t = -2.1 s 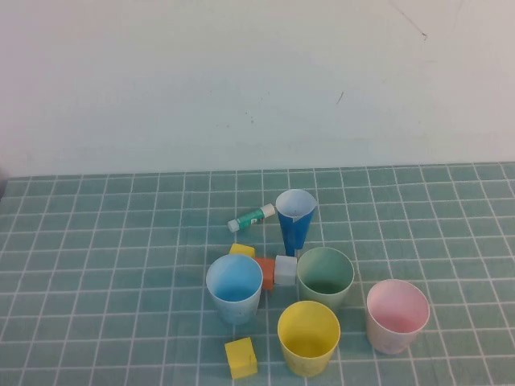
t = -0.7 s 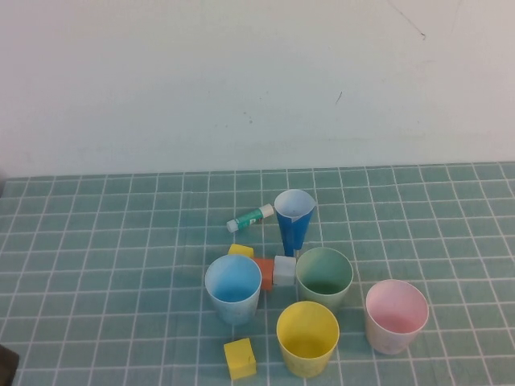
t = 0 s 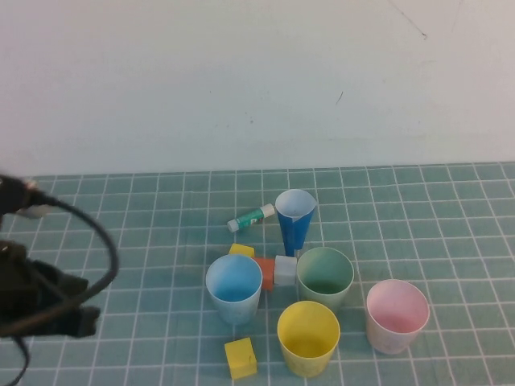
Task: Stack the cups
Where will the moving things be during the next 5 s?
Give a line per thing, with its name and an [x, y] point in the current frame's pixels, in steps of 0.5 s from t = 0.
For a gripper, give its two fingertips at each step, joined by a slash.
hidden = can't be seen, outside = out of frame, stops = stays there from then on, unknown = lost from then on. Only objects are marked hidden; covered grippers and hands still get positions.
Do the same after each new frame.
light blue cup: [234, 289] [234, 289] [237, 286] [245, 278] [252, 271] [273, 289] [302, 324] [309, 331] stops
robot's left gripper: [91, 301]/[91, 301] [164, 275]/[197, 290] [211, 267]/[243, 278] [232, 293]/[235, 294] [217, 237]/[218, 237] [292, 298]/[293, 299] [303, 312]/[304, 313] [290, 262]/[306, 275] [223, 292]/[223, 293] [153, 345]/[153, 345] [144, 341]/[145, 341]
robot's right gripper: outside outside outside outside outside outside outside outside outside [439, 235]/[439, 234] [365, 247]/[369, 236]

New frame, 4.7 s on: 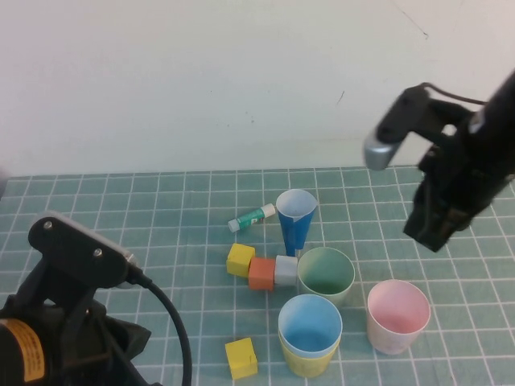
green cup: [325, 279] [325, 278] [324, 278] [335, 278] [367, 279] [399, 280] [403, 296] [404, 292] [394, 263] [343, 287] [314, 317]
pink cup: [397, 316] [397, 316] [397, 316] [397, 316] [397, 316] [397, 316] [397, 316] [401, 299] [389, 271] [338, 295] [312, 325]
robot's left gripper: [149, 346]/[149, 347] [141, 337]/[141, 337] [138, 333]/[139, 333] [137, 331]/[137, 331] [136, 330]/[137, 331] [136, 330]/[137, 331] [133, 325]/[133, 325] stops
robot's right gripper: [411, 234]/[411, 233] [346, 257]/[359, 228] [322, 273]/[336, 253] [332, 233]/[332, 232] [390, 212]/[391, 211] [428, 256]/[429, 255] [406, 282]/[422, 267] [399, 316]/[404, 311] [422, 240]/[424, 237] [349, 275]/[350, 272] [325, 296]/[335, 281]

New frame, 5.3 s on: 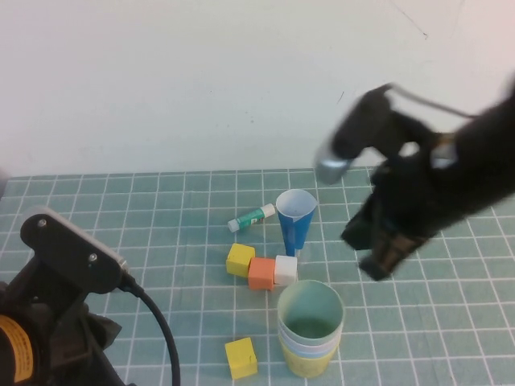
robot's left gripper: [119, 335]/[120, 335] [116, 338]/[116, 338] [116, 338]/[116, 339] [116, 338]/[116, 339] [116, 338]/[116, 339] [116, 338]/[116, 339] [106, 330]/[106, 330] outside outside outside outside
robot's right gripper: [347, 242]/[350, 237] [478, 266]/[478, 266] outside outside outside outside stops

